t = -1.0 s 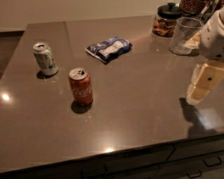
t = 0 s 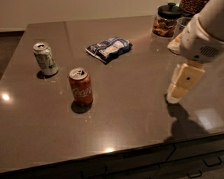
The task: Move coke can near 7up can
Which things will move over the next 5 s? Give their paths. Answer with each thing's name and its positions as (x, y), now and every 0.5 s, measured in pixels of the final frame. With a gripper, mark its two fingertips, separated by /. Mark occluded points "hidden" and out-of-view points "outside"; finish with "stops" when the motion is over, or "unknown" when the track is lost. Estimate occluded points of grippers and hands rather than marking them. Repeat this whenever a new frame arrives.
red Coca-Cola can: (81, 87) (81, 87) (81, 87) (81, 87) (81, 87) (81, 86) (79, 85) (75, 82) (67, 75) (60, 70) (57, 67)
robot gripper: (171, 100)/(169, 47) (143, 99)/(144, 51) (119, 100)/(123, 55) (97, 102)/(103, 58) (79, 104)/(88, 59) (68, 103)/(77, 60) (63, 95)/(70, 64) (57, 86)/(61, 65) (45, 76)/(51, 58) (38, 72)/(43, 54) (36, 67)/(41, 51)

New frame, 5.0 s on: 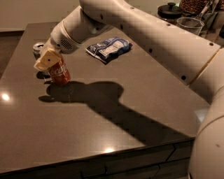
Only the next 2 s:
red Coca-Cola can: (57, 67) (61, 65) (65, 63) (66, 63) (67, 62)
robot gripper: (36, 67)/(41, 51) (42, 64)/(46, 49) (47, 62)/(52, 47) (47, 64)/(58, 44) (48, 66)/(64, 41)

